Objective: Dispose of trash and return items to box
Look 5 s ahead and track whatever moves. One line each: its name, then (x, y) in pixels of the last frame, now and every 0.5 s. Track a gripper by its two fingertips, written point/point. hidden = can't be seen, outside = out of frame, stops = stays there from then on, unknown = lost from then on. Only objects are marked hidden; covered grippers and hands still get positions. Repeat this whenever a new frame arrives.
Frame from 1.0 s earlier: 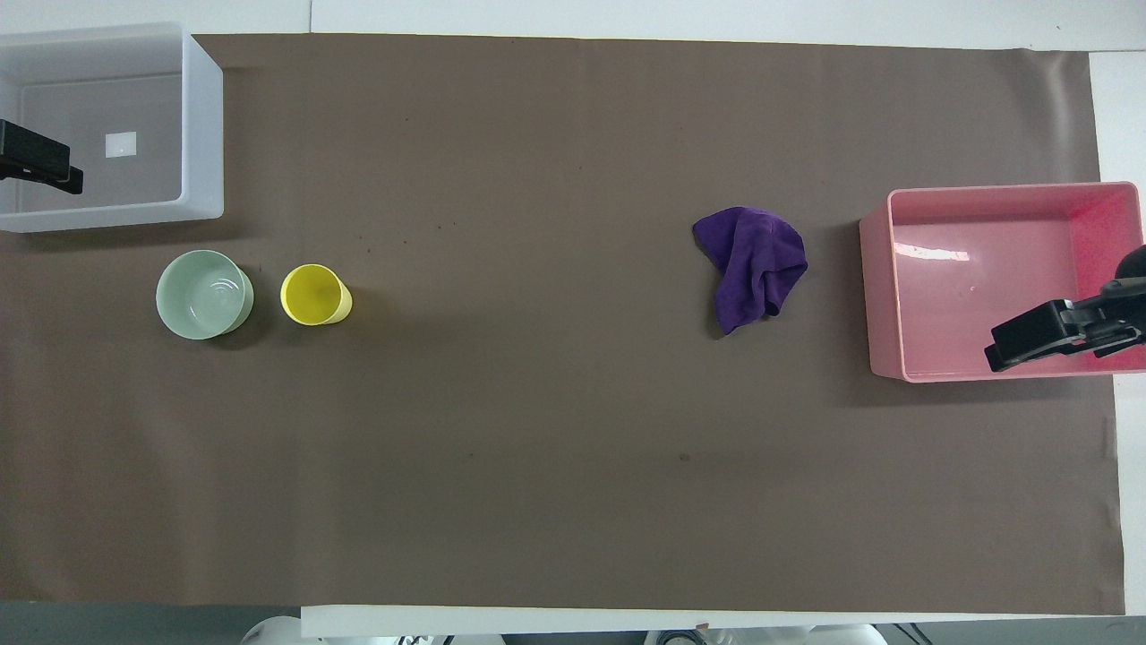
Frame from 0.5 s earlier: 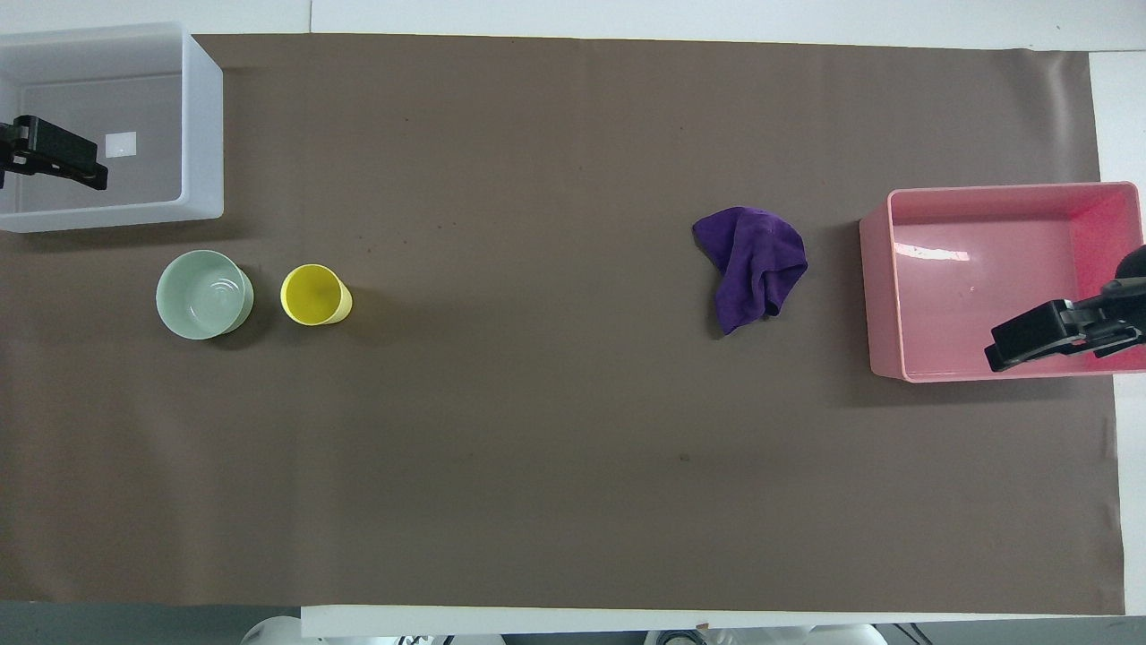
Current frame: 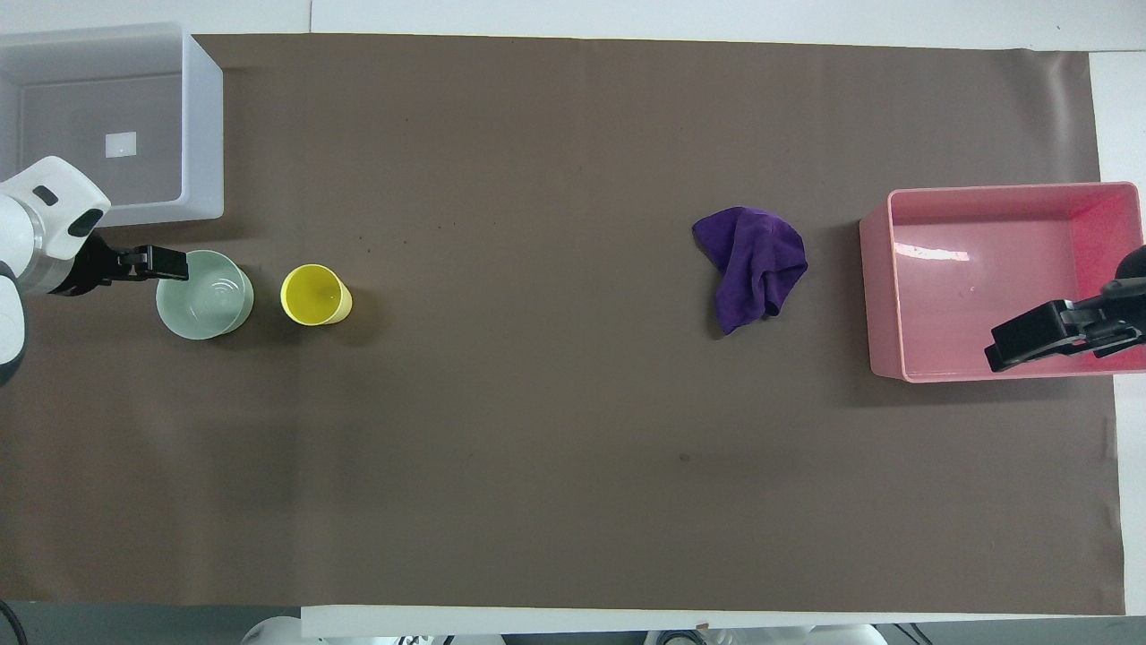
pale green bowl: (204, 294) (208, 294) (183, 250) (96, 146) (128, 117) stops
yellow cup: (315, 296) (315, 296) (315, 296) (315, 296) (315, 296) (315, 296) (315, 296) (309, 288) (224, 205) (106, 108) (84, 87)
purple cloth: (752, 263) (752, 263) (752, 263) (752, 263) (752, 263) (752, 263) (751, 259) (833, 247) (954, 255) (1005, 281) (985, 301)
robot's left gripper: (178, 269)/(106, 274) (199, 291)/(161, 295) (147, 272)/(144, 272) (24, 138)/(22, 138) (95, 121)/(76, 126) (98, 134)/(20, 155) (292, 280)/(227, 294) (284, 297)/(272, 300) (226, 235)/(224, 236) (1, 100)/outside (55, 96)/(53, 97)
robot's right gripper: (1091, 347)/(995, 359) (1084, 330)/(989, 344) (990, 282)/(901, 297) (840, 248)/(763, 259) (778, 255)/(714, 263) (756, 262)/(721, 266) (752, 260)/(746, 260) (831, 248)/(824, 248) (990, 250)/(982, 250) (1035, 286)/(1028, 286) (1017, 301)/(998, 302)

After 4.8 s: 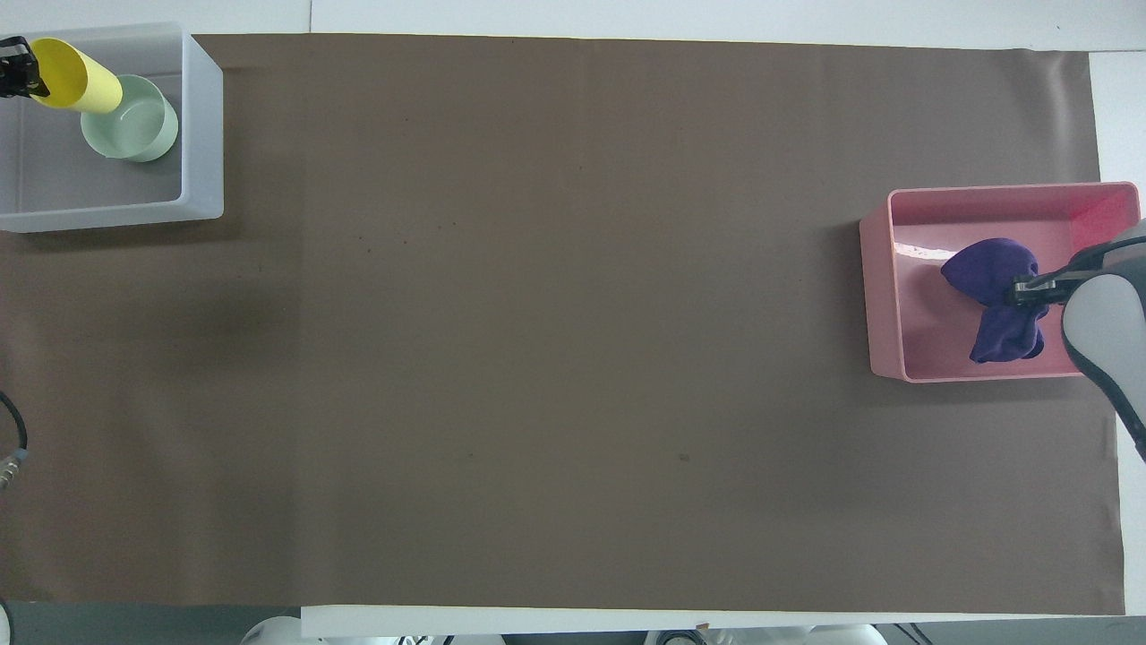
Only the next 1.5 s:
yellow cup: (73, 77) (98, 101) stops
purple cloth: (997, 296) (968, 310) stops
robot's left gripper: (32, 87)/(31, 88) (62, 91)/(45, 98) (89, 93)/(20, 117) (63, 228)/outside
robot's right gripper: (1016, 298)/(1007, 298) (1035, 298)/(984, 300) (1020, 280)/(946, 283) (1052, 291)/(965, 293)

